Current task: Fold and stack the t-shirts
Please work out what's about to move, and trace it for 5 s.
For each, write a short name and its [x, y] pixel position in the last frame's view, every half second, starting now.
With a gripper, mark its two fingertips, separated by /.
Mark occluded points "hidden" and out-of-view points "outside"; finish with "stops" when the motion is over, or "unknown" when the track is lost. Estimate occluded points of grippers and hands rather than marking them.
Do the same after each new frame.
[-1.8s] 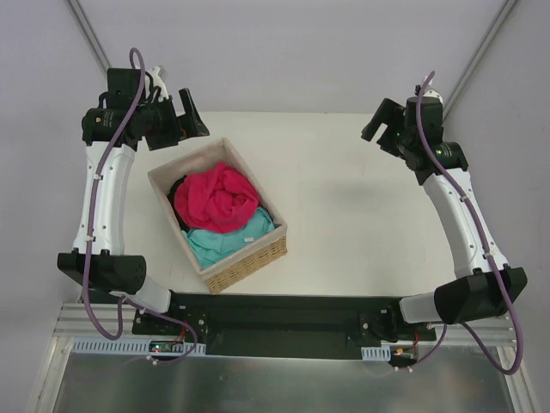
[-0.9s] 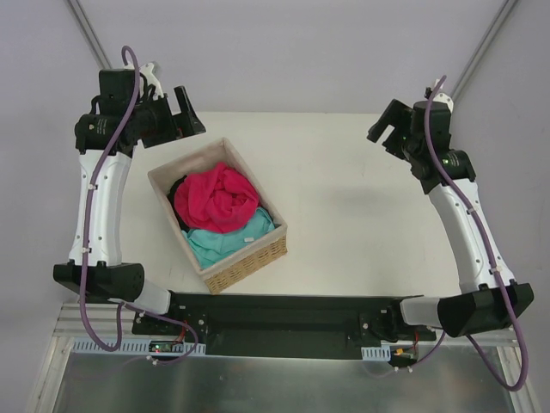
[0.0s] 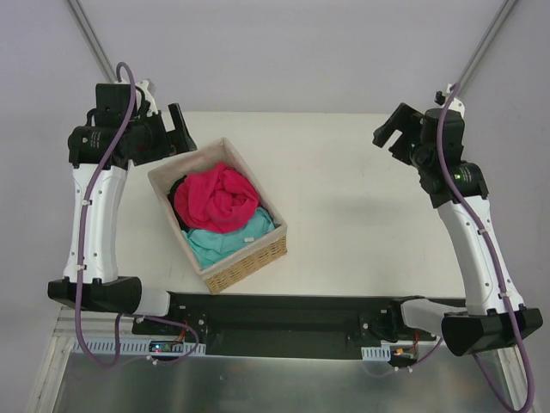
wicker basket with cloth liner: [218, 215] [218, 215] [218, 215] [218, 215] [218, 215] [218, 215] [218, 215] [218, 215] [216, 213] [202, 201] [179, 204]
crimson t-shirt: [217, 199] [217, 199] [217, 199] [217, 199] [217, 199] [217, 199] [217, 199] [217, 199] [214, 197] [193, 186] [169, 191]
teal t-shirt: [227, 237] [227, 237] [227, 237] [227, 237] [227, 237] [227, 237] [227, 237] [227, 237] [225, 234] [212, 217] [196, 213]
black garment: [187, 202] [187, 202] [187, 202] [187, 202] [187, 202] [187, 202] [187, 202] [187, 202] [185, 201] [164, 189] hidden
robot's left gripper: [163, 155]/[196, 146] [157, 197]/[188, 185] [154, 209]/[182, 196] [156, 213]/[182, 200] [155, 212]/[181, 200] [154, 186]/[184, 171] [152, 203]/[180, 191] [159, 221]/[177, 214] [168, 220]/[170, 219] [158, 212]/[159, 212] [128, 230]/[128, 229]
robot's right gripper: [377, 132]/[406, 147] [374, 146]/[403, 159] [368, 151]/[398, 161] [368, 149]/[398, 160] [373, 144]/[402, 158] [366, 140]/[393, 153] [355, 147]/[380, 160] [351, 154]/[377, 166] stops

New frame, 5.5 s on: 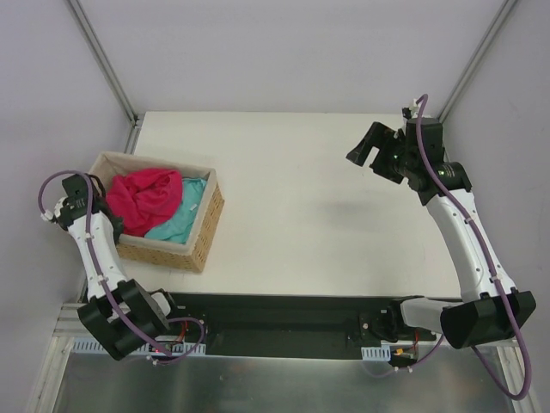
wicker basket with cloth liner: [155, 212] [168, 207] [168, 206] [168, 206] [168, 206] [162, 202] [146, 202] [128, 205] [126, 190] [127, 165] [130, 141]
crimson t-shirt: [144, 200] [163, 190] [165, 190] [165, 190] [165, 190] [159, 186] [149, 182] [138, 182] [135, 168] [135, 145] [137, 123]
teal t-shirt: [179, 213] [178, 224] [175, 225] [174, 225] [174, 225] [168, 222] [146, 221] [118, 223] [115, 206] [117, 178] [120, 150]
robot's left gripper: [118, 240]/[119, 238] [122, 210]/[124, 209] [88, 188]/[116, 173] [200, 171]/[227, 161] [202, 196]/[223, 186] [207, 194]/[212, 193] [177, 210]/[179, 210] [162, 217]/[164, 217] [155, 215]/[157, 215] [157, 181]/[159, 181] [160, 145]/[162, 145]
robot's right gripper: [349, 156]/[374, 168] [348, 155]/[373, 167] [342, 151]/[367, 162] [346, 156]/[372, 165] [356, 168]/[384, 177] [356, 171]/[384, 180] [354, 170]/[381, 180] [348, 166]/[375, 175] [348, 165]/[375, 175] [348, 164]/[375, 174] [353, 162]/[382, 173]

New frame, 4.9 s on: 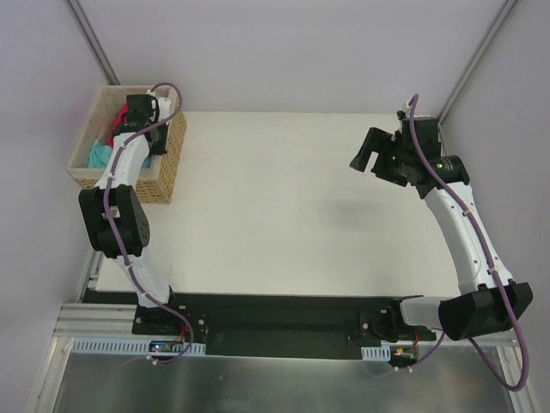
teal t-shirt: [119, 156] [123, 144] stops
robot's left gripper: [159, 150]/[160, 151] [162, 141]/[165, 141] [130, 138]/[166, 135] [141, 165]/[172, 152] [150, 86]/[185, 97] [146, 64]/[175, 67] [118, 41]/[152, 37] [77, 64]/[103, 50] [127, 126]/[156, 111] [121, 147]/[144, 126] [125, 145]/[142, 126]
robot's right gripper: [352, 164]/[380, 174] [354, 162]/[382, 172] [350, 166]/[377, 176] [350, 170]/[377, 180] [346, 168]/[373, 178] [344, 157]/[370, 166] [354, 162]/[383, 172] [363, 166]/[393, 178] [353, 169]/[381, 179] [350, 164]/[377, 173] [349, 164]/[377, 173]

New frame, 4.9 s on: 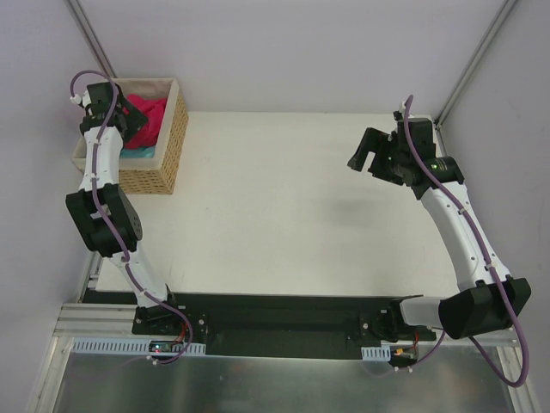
crimson t-shirt: [140, 121] [140, 121] [141, 112] [151, 95] [221, 135] [258, 179] [267, 189] stops
robot's left gripper: [124, 143]/[142, 124] [133, 135]/[137, 130] [133, 112]/[134, 111] [116, 8]/[117, 8] [219, 59]/[219, 58] [260, 162]/[261, 162] [262, 174]/[263, 174] [262, 174]/[262, 174] [242, 183]/[264, 181] [193, 190]/[220, 180] [204, 210]/[228, 198]
robot's right gripper: [350, 164]/[377, 173] [348, 167]/[376, 176] [345, 168]/[373, 177] [343, 167]/[370, 176] [367, 159]/[397, 173] [366, 172]/[396, 183] [348, 179]/[377, 185] [338, 178]/[367, 184] [317, 182]/[345, 183] [297, 152]/[325, 155] [297, 168]/[325, 171]

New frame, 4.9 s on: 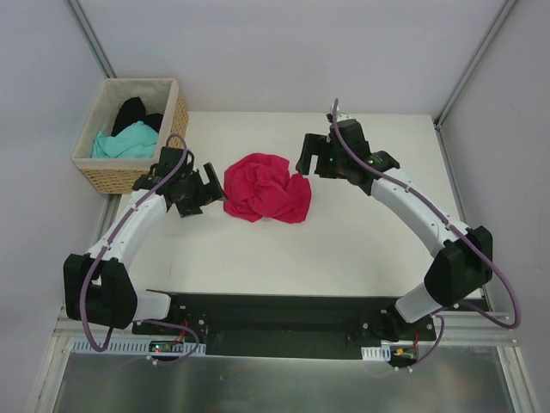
crimson t-shirt: [267, 189] [267, 189] [267, 189] [268, 189] [269, 182] [259, 164] [240, 143] [261, 120] [282, 98] [317, 109] [342, 154]
robot's left gripper: [203, 210]/[227, 198] [208, 203]/[228, 192] [212, 210]/[230, 198] [218, 212]/[235, 200] [233, 202]/[235, 201] [202, 133]/[202, 132] [184, 106]/[185, 106] [180, 56]/[180, 56] [217, 43]/[218, 43] [216, 8]/[217, 9] [345, 114]/[345, 114]
robot's right gripper: [297, 167]/[325, 170] [277, 157]/[301, 166] [273, 158]/[294, 167] [278, 161]/[285, 165] [284, 143]/[284, 143] [284, 114]/[284, 114] [314, 99]/[314, 99] [344, 62]/[344, 62] [367, 52]/[367, 52] [385, 32]/[385, 32] [412, 74]/[413, 73]

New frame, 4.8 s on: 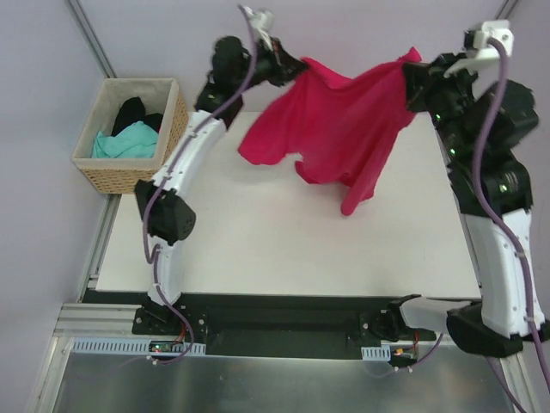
crimson t-shirt: [339, 125] [344, 190] [345, 236] [338, 231] [333, 229] [305, 220] [289, 213] [290, 217] [309, 231] [314, 234] [314, 234]
robot's left gripper: [307, 64]/[307, 64] [297, 155]/[306, 151] [230, 167]/[250, 157] [260, 213]/[280, 206] [283, 226]/[292, 222] [239, 201]/[239, 200] [232, 177]/[234, 177] [213, 194]/[229, 188] [232, 229]/[246, 225] [229, 237]/[242, 234] [240, 244]/[248, 238]
robot's right gripper: [407, 62]/[407, 62] [311, 126]/[311, 126] [263, 143]/[265, 143] [323, 137]/[350, 141] [339, 166]/[367, 170] [333, 184]/[360, 187] [325, 194]/[349, 195] [346, 204]/[346, 204] [371, 245]/[382, 247] [345, 129]/[366, 134] [337, 147]/[354, 153]

